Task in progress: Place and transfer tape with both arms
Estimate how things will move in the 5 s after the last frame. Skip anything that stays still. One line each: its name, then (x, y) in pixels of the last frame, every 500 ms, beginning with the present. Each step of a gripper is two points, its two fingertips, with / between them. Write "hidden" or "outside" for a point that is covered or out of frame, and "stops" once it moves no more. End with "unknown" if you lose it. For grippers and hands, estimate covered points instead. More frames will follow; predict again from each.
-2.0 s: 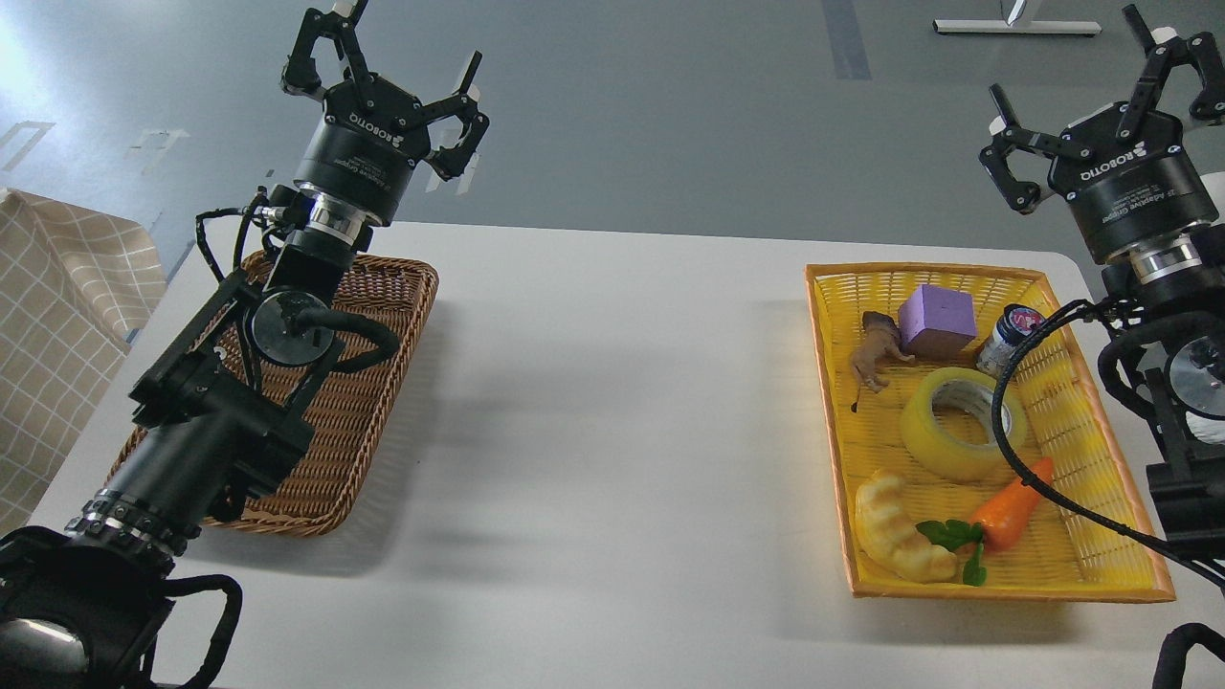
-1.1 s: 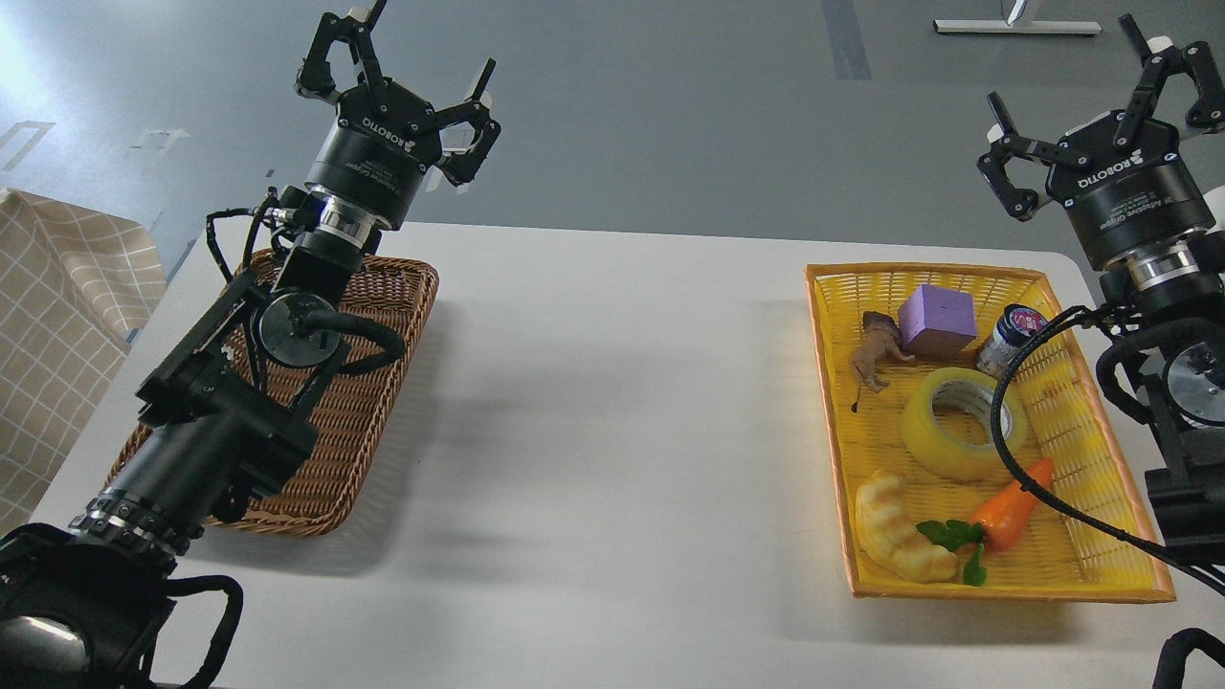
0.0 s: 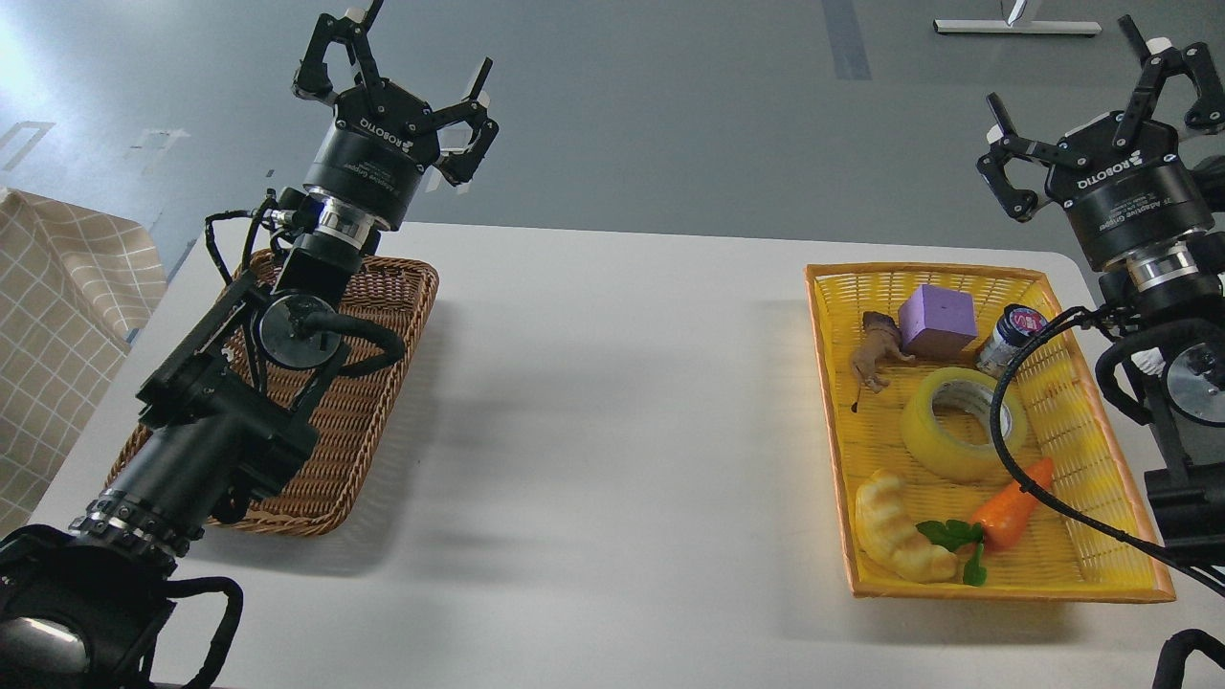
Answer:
robot's right gripper: (1126, 22)/(1003, 91) (1127, 22)/(1003, 91) (1126, 26)/(1003, 95) (1125, 27)/(1002, 95) (1133, 32)/(1014, 105) (1178, 49)/(1083, 142) (1170, 45)/(1119, 141) (1169, 72)/(1179, 148) (1180, 89)/outside (1217, 144)/outside (1127, 249)/(1217, 262)

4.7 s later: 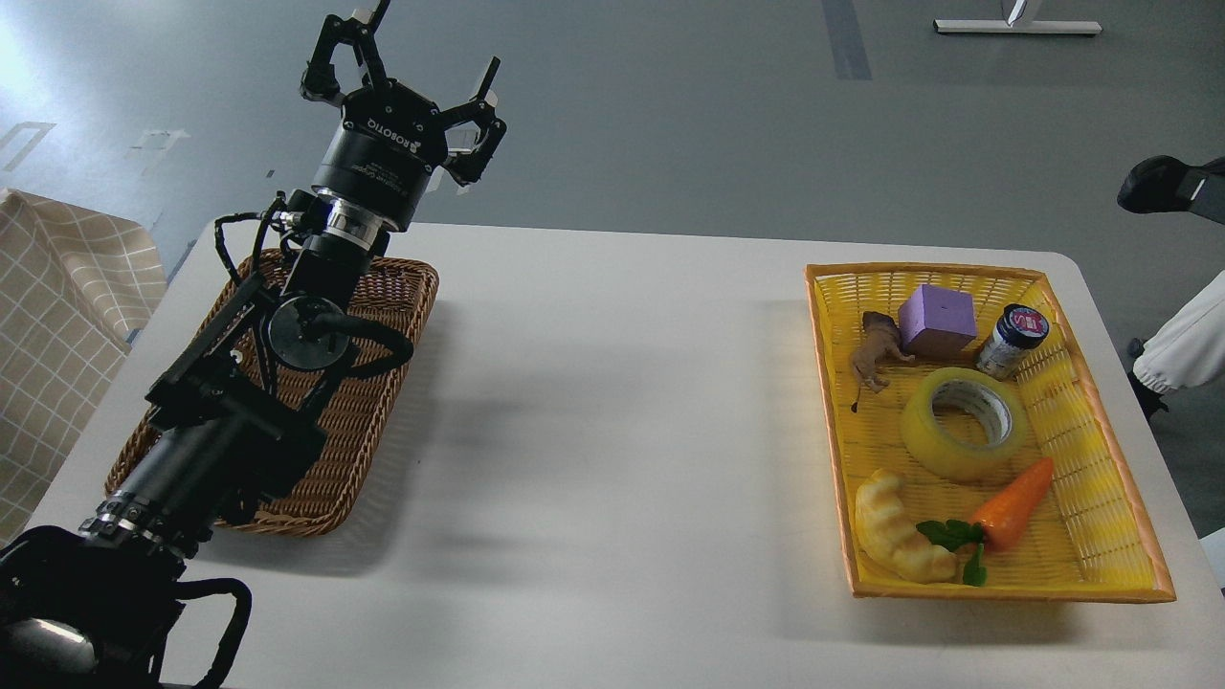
yellow tape roll: (965, 423) (965, 423) (965, 423) (965, 423) (965, 424) (971, 351) (970, 259) (808, 255) (689, 333) (657, 378) (638, 394)
robot's right gripper: (1187, 185)/outside (1056, 304)/(1140, 309) (995, 375)/(1070, 375) (984, 402)/(1049, 398) (986, 417)/(1006, 416) (993, 393)/(993, 393) (1016, 247)/(1016, 247) (817, 239)/(817, 239) (714, 324)/(714, 324) (689, 360)/(689, 360) (667, 380)/(667, 380)

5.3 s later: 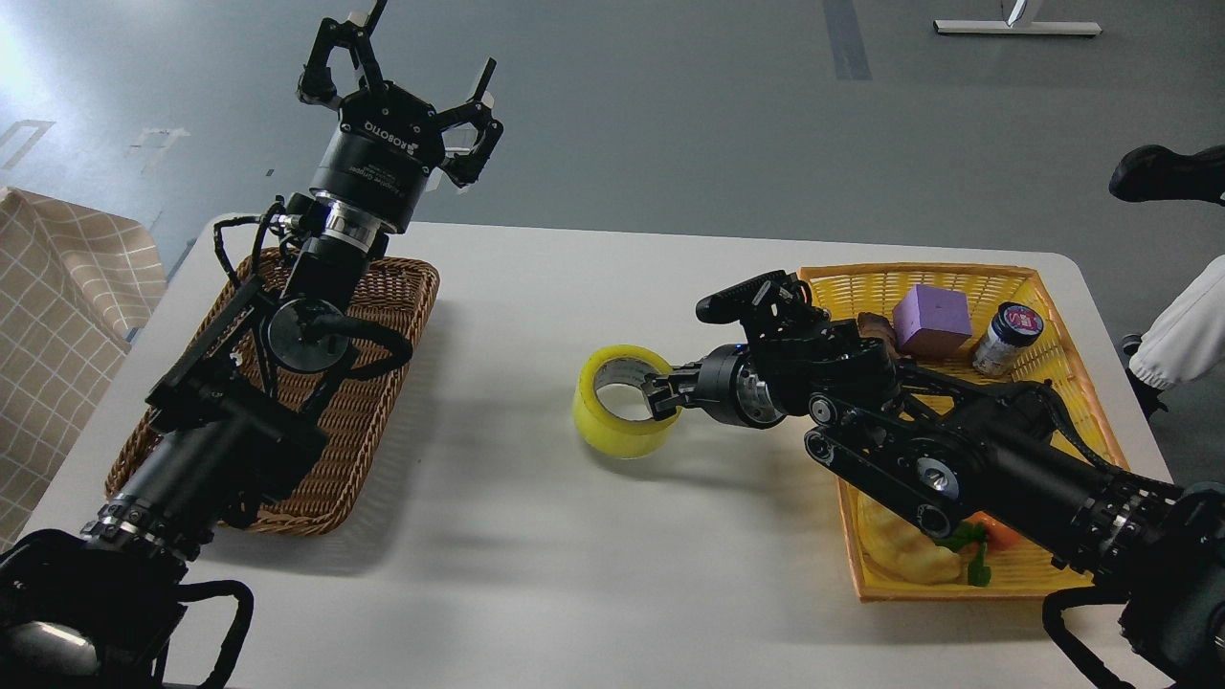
robot's left gripper: outside/(480, 58) outside/(478, 58) outside/(476, 58) outside/(484, 62) (392, 5)/(485, 69) outside/(521, 56) (569, 61)/(585, 138) (635, 161)/(592, 186) (653, 321)/(592, 286) (645, 360)/(586, 317) (648, 361)/(589, 322)
robot's right gripper: (642, 391)/(671, 378) (636, 394)/(699, 370) (691, 241)/(753, 251) outside/(862, 64) outside/(1017, 17) (1138, 31)/(1010, 92) (1147, 60)/(1021, 119) (1149, 59)/(1022, 119) (1154, 66)/(1027, 123) (1149, 85)/(1024, 140) (1145, 100)/(1022, 153)

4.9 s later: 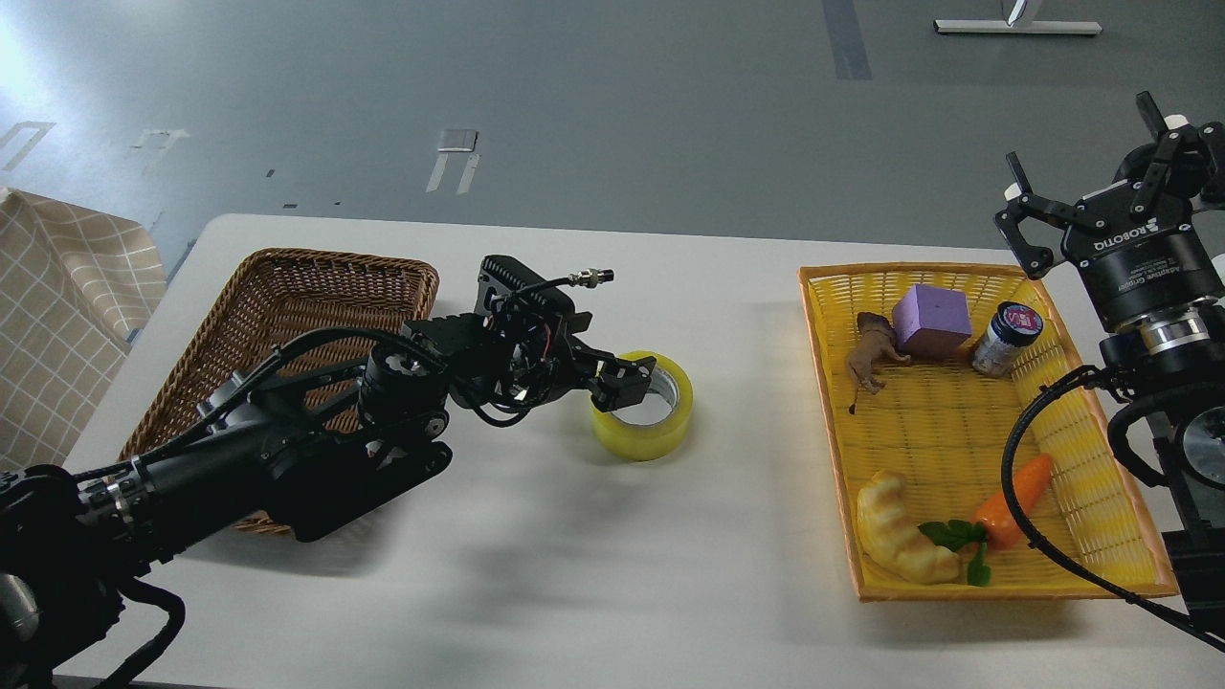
yellow tape roll: (641, 404) (641, 404) (641, 404) (641, 404) (638, 405) (649, 380) (608, 315) (455, 255) (351, 282) (305, 349) (290, 376)
robot's left gripper: (653, 361)/(594, 320) (646, 368)/(588, 330) (649, 381)/(597, 348) (642, 388)/(593, 355) (626, 383)/(589, 359) (605, 382)/(605, 382) (593, 283)/(593, 283) (417, 217)/(417, 217) (329, 260)/(329, 260) (280, 320)/(280, 320) (252, 360)/(252, 360)
robot's right gripper: (1145, 99)/(1022, 153) (1144, 104)/(1022, 157) (1141, 111)/(1021, 163) (1137, 116)/(1017, 168) (1133, 118)/(1014, 169) (1129, 121)/(1010, 171) (1128, 122)/(1010, 173) (1125, 131)/(1009, 180) (1124, 132)/(1007, 182) (1113, 136)/(997, 184) (1111, 144)/(997, 191)

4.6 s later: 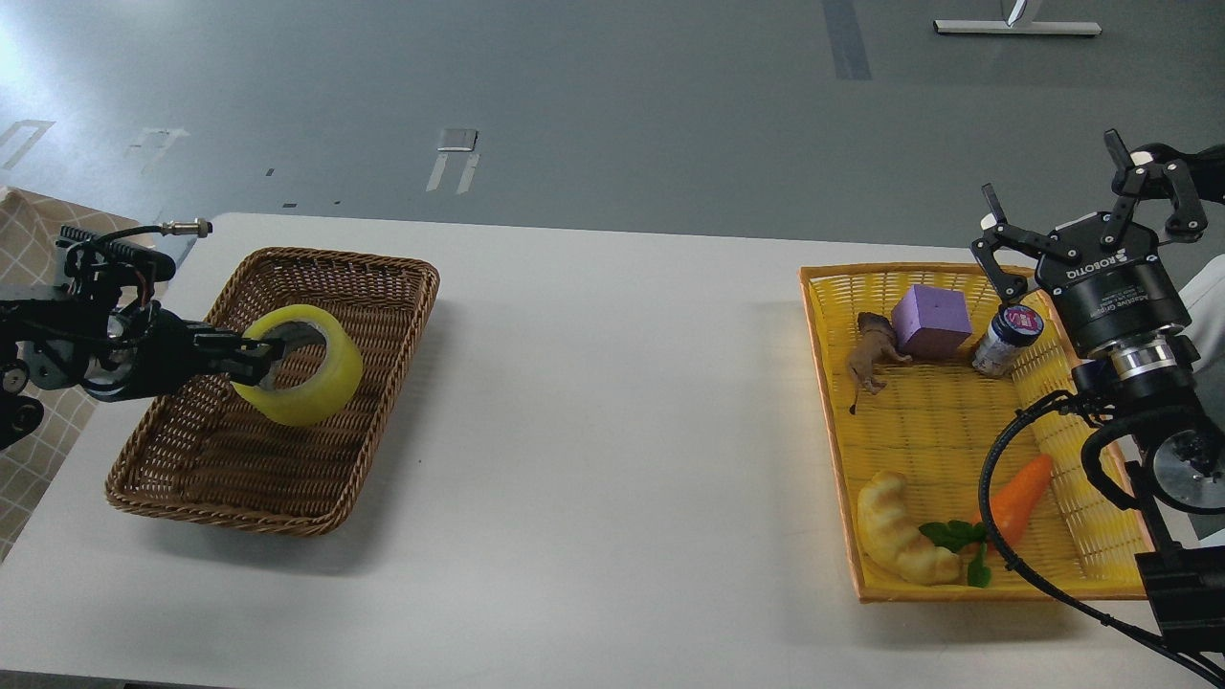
yellow tape roll: (297, 366) (288, 379) (280, 393) (280, 400) (304, 402) stops
robot's left gripper: (276, 337)/(276, 337) (252, 368)/(252, 368) (253, 378)/(253, 378) (255, 379)/(251, 378) (306, 378)/(257, 368) (311, 357)/(251, 348) (315, 150)/(266, 179) outside outside (391, 1)/(484, 76) outside/(470, 57)
robot's right gripper: (1112, 136)/(997, 184) (1110, 144)/(996, 191) (1110, 145)/(996, 192) (1110, 149)/(997, 196) (1111, 151)/(998, 198) (1110, 155)/(997, 202) (1111, 151)/(998, 197) (1133, 105)/(1012, 155) (1153, 30)/(1025, 88) (1159, 32)/(1032, 91) (1113, 46)/(993, 103)

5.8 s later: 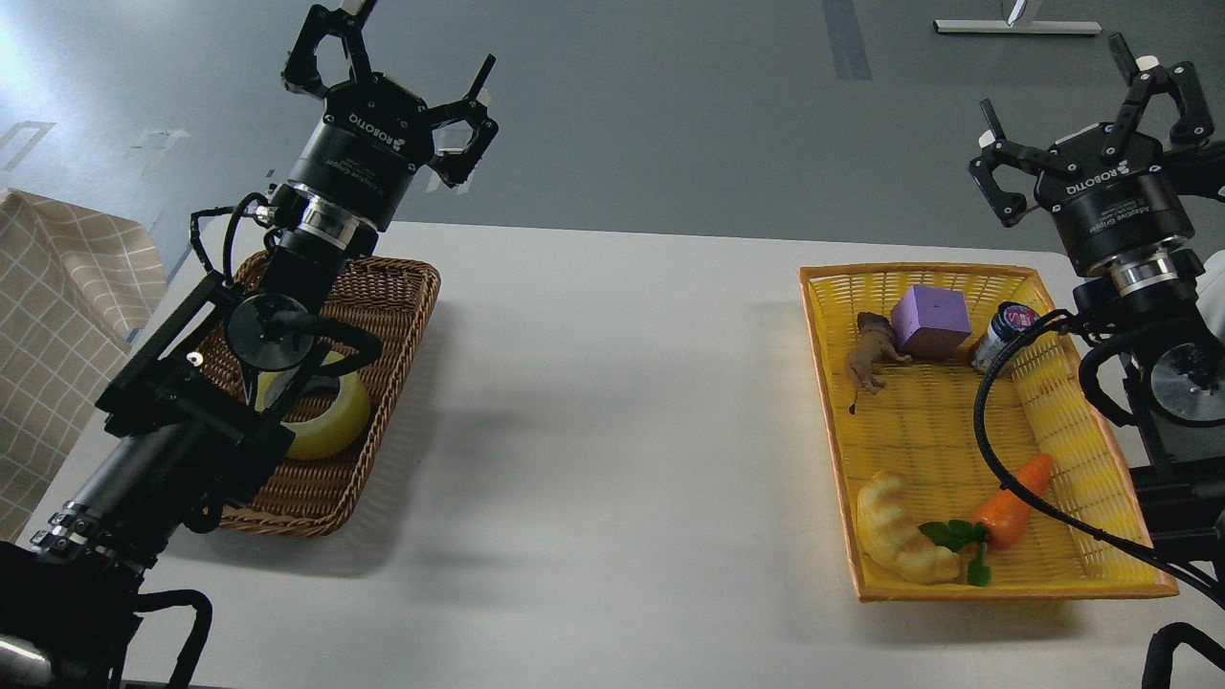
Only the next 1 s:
robot's left gripper: outside/(482, 55) outside/(499, 57) (416, 9)/(509, 79)

